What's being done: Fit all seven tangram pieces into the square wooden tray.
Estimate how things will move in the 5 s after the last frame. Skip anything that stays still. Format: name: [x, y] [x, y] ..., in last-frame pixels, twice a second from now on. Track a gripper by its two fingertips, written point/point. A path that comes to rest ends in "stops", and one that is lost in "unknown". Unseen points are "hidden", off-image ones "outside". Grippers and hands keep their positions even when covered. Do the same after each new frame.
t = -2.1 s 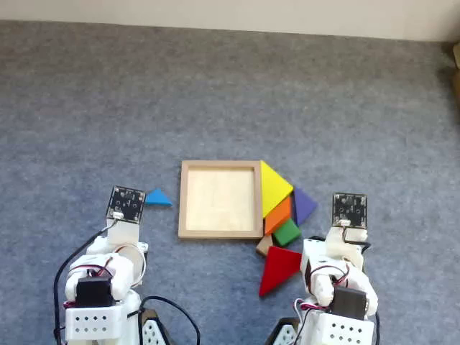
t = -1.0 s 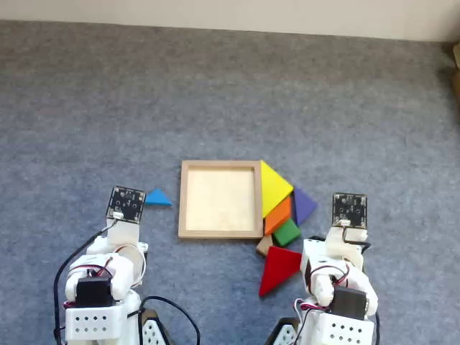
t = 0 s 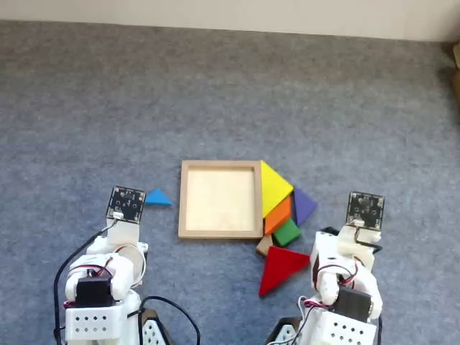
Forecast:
large red triangle: [280, 267] [280, 267] [280, 267] [280, 266] [279, 265] [279, 265] [289, 264] [302, 263] stops
right gripper: [333, 260]/[341, 262] [319, 253]/[327, 255] [305, 246]/[312, 249] [290, 242]/[298, 245] [272, 248]/[282, 249] [269, 246]/[281, 248] [290, 241]/[307, 242] [316, 236]/[338, 234] [307, 247]/[332, 242] [290, 268]/[317, 253] [289, 271]/[316, 253]

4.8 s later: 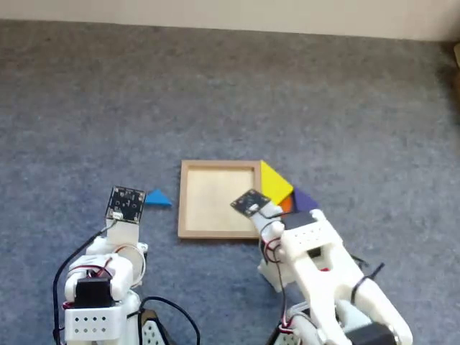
large red triangle: [302, 263] [302, 261] [302, 259] [293, 258] [285, 257] [279, 253] [274, 248] [269, 243] [266, 238] [262, 232] [256, 236]
right gripper: [287, 273]/[316, 254] [290, 267]/[316, 252] [293, 265]/[315, 249] [290, 265]/[309, 250] [287, 266]/[303, 251] [281, 262]/[296, 248] [273, 256]/[289, 243] [266, 251]/[283, 239] [260, 241]/[277, 231] [255, 232]/[272, 224] [244, 220]/[263, 211]

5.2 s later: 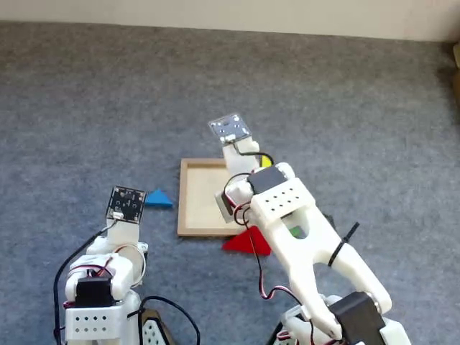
large red triangle: [254, 240] [253, 240] [252, 239] [245, 241] [238, 243] [234, 244] [231, 243] [228, 218] [228, 218] [226, 216] [225, 213]
right gripper: [239, 213]/[259, 204] [251, 219]/[270, 211] [251, 226]/[267, 218] [245, 217]/[260, 210] [240, 208]/[252, 202] [240, 225]/[250, 220] [244, 259]/[252, 254] [238, 233]/[246, 229] [234, 222]/[241, 218] [231, 219]/[238, 216] [228, 216]/[235, 213]

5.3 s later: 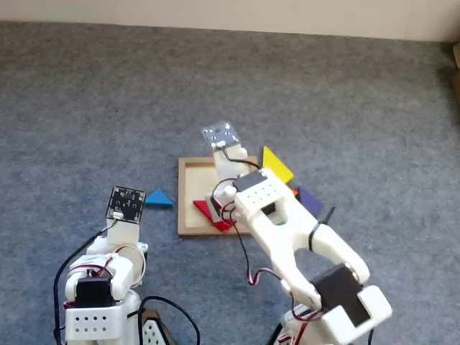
large red triangle: [224, 211] [223, 216] [223, 219] [223, 219] [219, 205] [221, 182] [221, 177] stops
right gripper: [226, 214]/[234, 211] [222, 199]/[230, 196] [226, 194]/[233, 191] [231, 222]/[239, 219] [222, 220]/[230, 217] [220, 199]/[228, 196] [233, 189]/[243, 188] [248, 182]/[261, 182] [264, 176]/[279, 177] [268, 175]/[287, 177] [268, 176]/[291, 178]

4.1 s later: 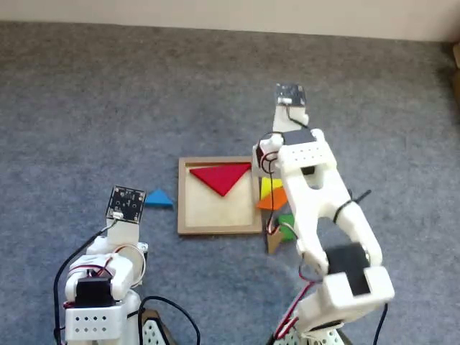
large yellow triangle: [273, 174] [276, 172] [279, 169] [280, 168] [280, 167] [281, 166] [283, 159] [283, 155] stops
orange parallelogram: [277, 198] [278, 200] [279, 201] [280, 202] [280, 203] [280, 204] [282, 205] stops
right gripper: [267, 175]/[283, 176] [268, 176]/[287, 177] [268, 176]/[292, 178] [268, 172]/[294, 175] [268, 166]/[297, 170] [269, 168]/[300, 170] [271, 166]/[302, 168] [270, 163]/[302, 163] [267, 156]/[302, 155] [267, 158]/[302, 154] [267, 159]/[302, 151]

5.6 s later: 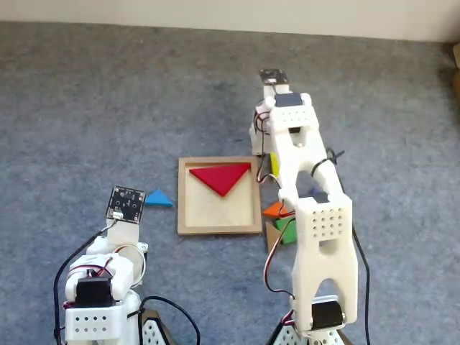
large yellow triangle: [282, 153] [281, 154] [280, 159] [281, 165] [283, 168] [284, 168] [283, 168] [283, 169] [282, 172] [255, 166] [229, 183]
right gripper: [267, 160]/[302, 153] [267, 160]/[302, 153] [266, 162]/[301, 157] [267, 164]/[302, 160] [269, 162]/[303, 159] [269, 170]/[304, 166] [268, 169]/[305, 165] [268, 169]/[304, 166] [267, 170]/[303, 171] [240, 166]/[275, 163] [213, 185]/[247, 177]

